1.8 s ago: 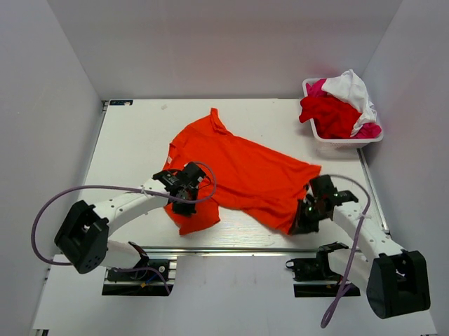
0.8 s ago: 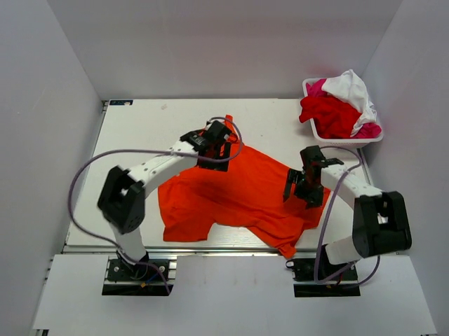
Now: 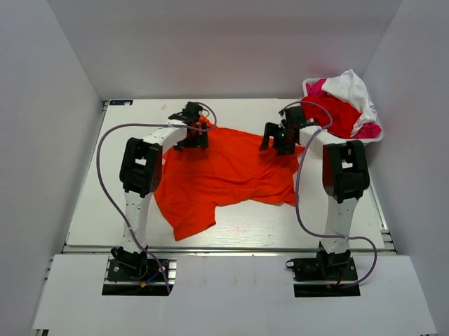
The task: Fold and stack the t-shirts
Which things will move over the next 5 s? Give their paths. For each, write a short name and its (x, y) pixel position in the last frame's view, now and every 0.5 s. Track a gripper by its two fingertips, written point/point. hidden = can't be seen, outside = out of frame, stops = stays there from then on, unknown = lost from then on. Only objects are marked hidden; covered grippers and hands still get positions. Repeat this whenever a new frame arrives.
orange t-shirt: (221, 171) (201, 163) (201, 163) (201, 163) (201, 163) (202, 164) (205, 166) (208, 166) stops
robot's left gripper: (182, 151)/(201, 149) (163, 142)/(182, 139) (223, 120)/(240, 125) (248, 134)/(264, 141) stops
robot's right gripper: (259, 150)/(276, 154) (254, 136)/(271, 134) (271, 167)/(290, 165) (274, 174)/(290, 171) (270, 178)/(282, 177) (274, 179)/(274, 179) (280, 191)/(280, 191) (281, 215)/(288, 216) (276, 178)/(290, 177) (277, 173)/(284, 172) (279, 173)/(279, 173)

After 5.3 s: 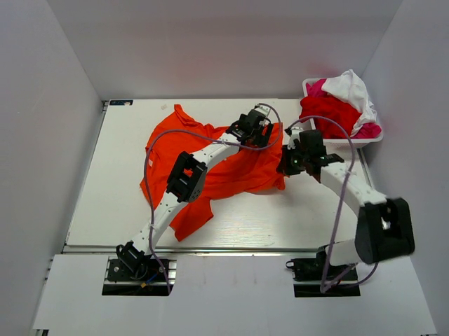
orange t-shirt: (208, 167) (211, 168) (211, 168) (211, 169) (211, 169) (212, 171) (216, 178) (217, 181) (218, 180) (220, 172) (222, 157)
robot's left gripper: (245, 136)/(263, 142) (245, 136)/(263, 143) (245, 136)/(263, 143) (237, 139)/(255, 148) (194, 157)/(216, 162) (185, 205)/(207, 208) (177, 234)/(200, 234) (179, 182)/(204, 181) (174, 158)/(194, 157) (180, 140)/(199, 141) (187, 125)/(205, 128)
robot's right gripper: (277, 169)/(277, 169) (278, 190)/(281, 190) (278, 203)/(298, 205) (282, 189)/(303, 195) (289, 200)/(309, 205) (291, 204)/(313, 211) (296, 216)/(317, 224) (282, 174)/(302, 179) (260, 148)/(278, 151) (264, 135)/(282, 138) (266, 127)/(284, 128)

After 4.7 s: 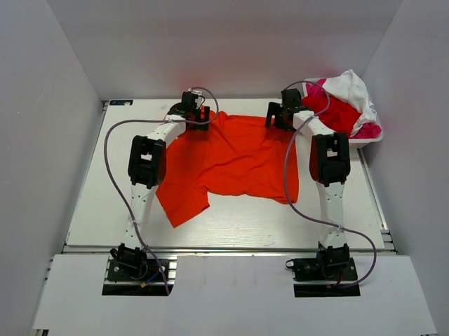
orange t-shirt: (222, 157) (222, 157) (222, 157) (222, 157) (222, 157) (222, 158) (223, 161) (224, 161) (224, 155) (224, 150) (224, 148)
robot's left gripper: (186, 126)/(204, 128) (182, 130)/(201, 132) (160, 186)/(182, 182) (162, 218)/(183, 211) (167, 221)/(179, 217) (178, 219)/(178, 219) (173, 221)/(173, 221) (179, 212)/(179, 212) (190, 170)/(190, 170) (186, 143)/(186, 143) (185, 135)/(185, 135)
robot's right gripper: (267, 127)/(285, 130) (263, 124)/(281, 124) (280, 177)/(301, 180) (287, 195)/(309, 201) (289, 194)/(307, 200) (294, 201)/(295, 201) (296, 204)/(296, 204) (295, 205)/(295, 205) (292, 179)/(292, 179) (292, 165)/(292, 165) (294, 156)/(294, 156)

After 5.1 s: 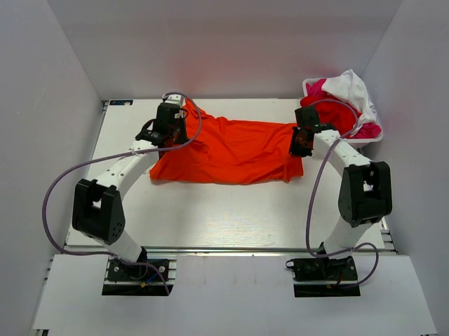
orange t-shirt: (224, 148) (224, 146) (224, 145) (224, 145) (224, 144) (224, 144) (224, 144) (223, 143) (221, 140) stops
robot's left gripper: (184, 135)/(184, 135) (183, 130)/(183, 130) (175, 131)/(175, 131) (167, 132)/(167, 132) (172, 133)/(173, 133) (164, 115)/(184, 108) (181, 153)/(200, 150) (176, 156)/(195, 152) (172, 156)/(191, 152) stops
robot's right gripper: (294, 155)/(294, 155) (292, 150)/(292, 150) (293, 150)/(293, 150) (297, 150)/(297, 150) (291, 149)/(295, 149) (280, 145)/(299, 146) (280, 166)/(300, 163) (290, 164)/(311, 162) (303, 160)/(324, 160) (306, 150)/(324, 146) (303, 161)/(319, 158)

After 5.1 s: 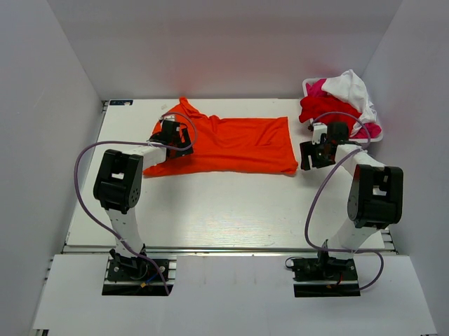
orange t-shirt: (217, 142) (216, 142) (217, 149) (218, 158) (219, 167) (223, 170) (228, 171) (234, 171) (236, 171) (235, 174) (236, 177)
robot's left gripper: (169, 156)/(188, 151) (167, 156)/(186, 151) (167, 156)/(187, 151) (166, 165)/(186, 160) (154, 185)/(174, 178) (144, 190)/(161, 182) (148, 214)/(166, 205) (157, 212)/(165, 208) (160, 208)/(160, 208) (156, 214)/(156, 214) (145, 196)/(166, 184)
robot's right gripper: (302, 167)/(317, 163) (289, 160)/(305, 155) (268, 162)/(280, 159) (270, 166)/(285, 167) (275, 180)/(292, 182) (278, 179)/(296, 182) (284, 178)/(302, 182) (288, 175)/(306, 181) stops

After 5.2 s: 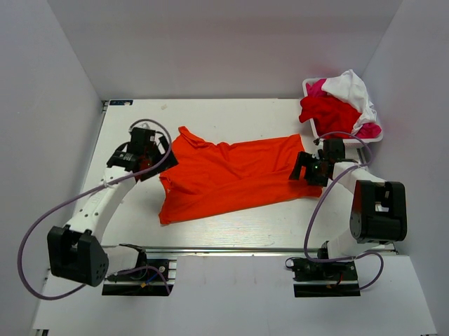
robot's left gripper: (156, 174)/(176, 164) (178, 182)/(198, 176) (170, 173)/(191, 169) (176, 183)/(181, 182) (180, 174)/(180, 174) (187, 166)/(187, 166) (171, 164)/(180, 164) (170, 131)/(192, 130) (169, 131)/(188, 128) (175, 130)/(186, 128) (182, 128)/(182, 128)
robot's right gripper: (290, 178)/(308, 183) (290, 178)/(308, 183) (290, 178)/(308, 183) (291, 178)/(309, 183) (291, 178)/(309, 183) (291, 178)/(309, 183) (291, 178)/(309, 183) (298, 153)/(318, 157) (284, 132)/(304, 135) (284, 135)/(304, 137) (283, 131)/(303, 133)

